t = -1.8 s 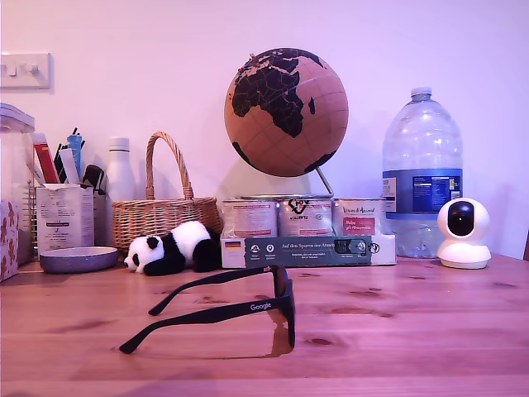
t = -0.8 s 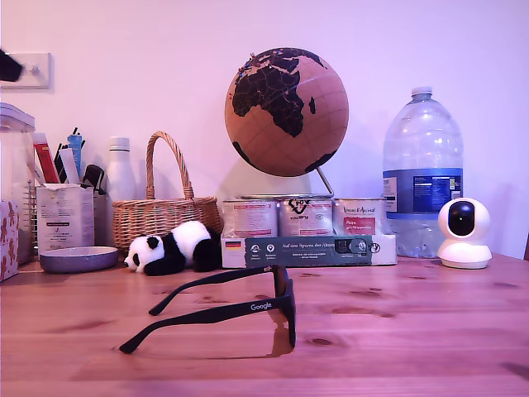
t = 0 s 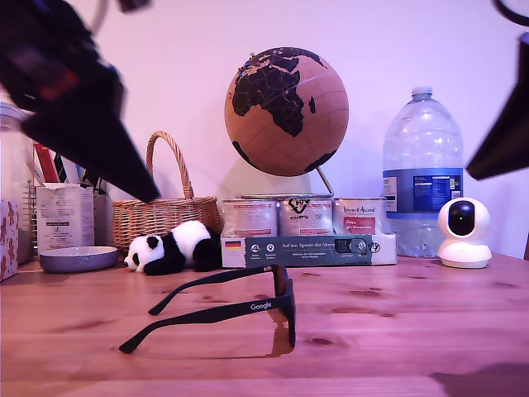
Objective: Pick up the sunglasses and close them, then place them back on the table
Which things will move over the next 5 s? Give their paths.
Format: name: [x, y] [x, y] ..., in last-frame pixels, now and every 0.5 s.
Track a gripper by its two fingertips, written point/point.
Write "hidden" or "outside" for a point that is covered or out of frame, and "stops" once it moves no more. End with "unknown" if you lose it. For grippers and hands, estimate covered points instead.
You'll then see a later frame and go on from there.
robot's left gripper: [152, 198]/[152, 198] [200, 190]/[200, 190] [279, 150]/[300, 137] [267, 246]/[307, 230] [288, 238]/[330, 220] [263, 274]/[307, 263] [266, 305]/[310, 294] [265, 303]/[306, 294] [272, 301]/[305, 294] [273, 312]/[299, 307] [279, 309]/[300, 305]
robot's right gripper: [467, 172]/[468, 173] [416, 151]/[417, 151] [469, 194]/[470, 194] [489, 200]/[490, 200] [483, 197]/[484, 197] [479, 195]/[480, 195] [477, 194]/[478, 194] stops

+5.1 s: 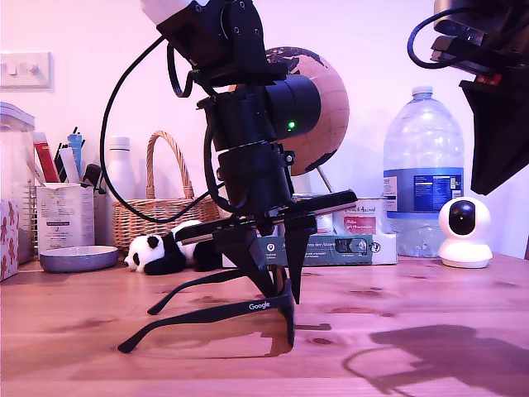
black sunglasses: [220, 307] [229, 303] [233, 303] [243, 285] [254, 228] [265, 170] [268, 136] [247, 177] [250, 149] [261, 141] [260, 145]
robot's left gripper: [280, 309]/[299, 306] [284, 309]/[294, 308] [273, 313]/[282, 313] [264, 305]/[271, 306] [246, 255]/[250, 255] [273, 168]/[277, 166] [297, 123]/[301, 119] [269, 172]/[273, 169] [275, 159]/[279, 157] [290, 145]/[295, 143] [290, 147]/[295, 145]
robot's right gripper: [475, 193]/[476, 193] [475, 193]/[476, 193] [478, 193]/[478, 193] [478, 193]/[479, 193] [440, 179]/[441, 179] [417, 159]/[418, 160] [402, 96]/[403, 97] [376, 54]/[376, 55] [339, 70]/[338, 97] [322, 74]/[322, 112] [297, 78]/[299, 116]

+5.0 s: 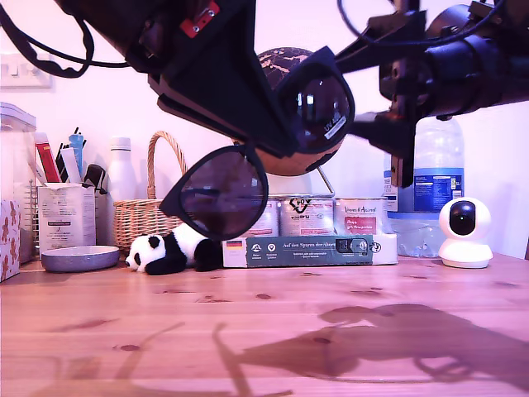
black sunglasses: [260, 146] [275, 135] [276, 132] [298, 112] [311, 107] [318, 107] [318, 108] [299, 109] [287, 139] [299, 181] [305, 168]
robot's left gripper: [289, 147]/[294, 145] [298, 141]/[304, 139] [291, 143]/[296, 142] [322, 118]/[328, 115] [362, 62]/[368, 55] [362, 88]/[369, 82] [333, 96]/[339, 90] [314, 100]/[320, 95] [307, 123]/[313, 119] [320, 181]/[326, 178] [325, 161]/[331, 158]
robot's right gripper: [295, 83]/[298, 121] [269, 101]/[276, 139] [257, 103]/[264, 144] [282, 110]/[288, 140] [293, 112]/[299, 141] [295, 155]/[301, 183] [282, 157]/[288, 185] [246, 184]/[254, 212] [232, 198]/[240, 225] [268, 199]/[276, 224] [263, 209]/[271, 232]

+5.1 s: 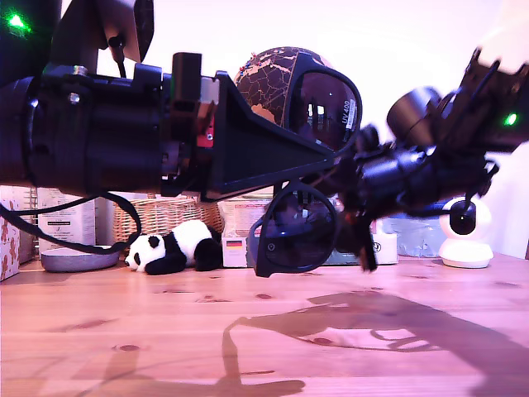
black sunglasses: [306, 166] [306, 171] [301, 179] [292, 192] [279, 204] [261, 222] [251, 244] [242, 266] [237, 279] stops
robot's left gripper: [325, 161]/[331, 157] [327, 160]/[332, 156] [319, 175]/[324, 172] [306, 189]/[311, 186] [297, 199]/[302, 196] [266, 220]/[270, 218] [259, 226]/[264, 224] [253, 244]/[257, 243] [285, 284]/[290, 284] [289, 270]/[295, 269] [255, 257]/[262, 251]
robot's right gripper: [261, 213]/[268, 236] [232, 187]/[237, 213] [236, 157]/[236, 185] [243, 138]/[239, 169] [245, 138]/[241, 170] [238, 140]/[234, 173] [231, 133]/[226, 166] [253, 131]/[254, 151] [269, 161]/[269, 161] [349, 135]/[349, 135] outside

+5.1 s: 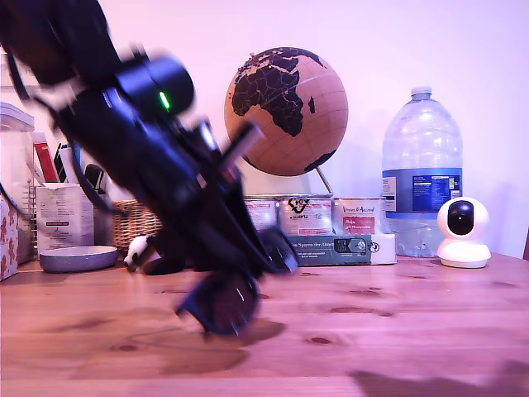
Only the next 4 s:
black sunglasses: [237, 283] [240, 303] [243, 324] [242, 332] stops
robot's left gripper: [264, 274]/[270, 268] [271, 303]/[280, 295] [255, 322]/[273, 308] [224, 281]/[235, 273] [227, 133]/[228, 132] [156, 93]/[156, 93] [14, 80]/[14, 80] outside outside
robot's right gripper: outside outside outside outside outside [496, 28]/[497, 28] outside outside outside

